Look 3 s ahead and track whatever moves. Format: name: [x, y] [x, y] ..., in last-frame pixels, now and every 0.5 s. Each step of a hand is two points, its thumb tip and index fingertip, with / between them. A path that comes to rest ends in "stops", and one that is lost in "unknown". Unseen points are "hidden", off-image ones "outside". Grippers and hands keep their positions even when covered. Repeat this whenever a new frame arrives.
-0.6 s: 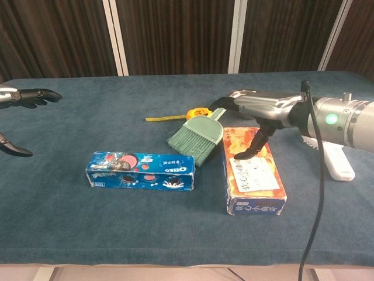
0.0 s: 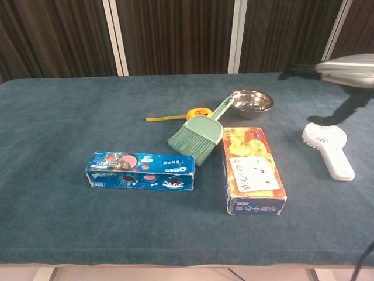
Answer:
right robot hand: [308, 119]/[279, 78] [373, 143]/[356, 112] [373, 156]/[344, 137] [370, 162]/[340, 147] [366, 165]/[337, 149] [366, 166]/[337, 150] outside

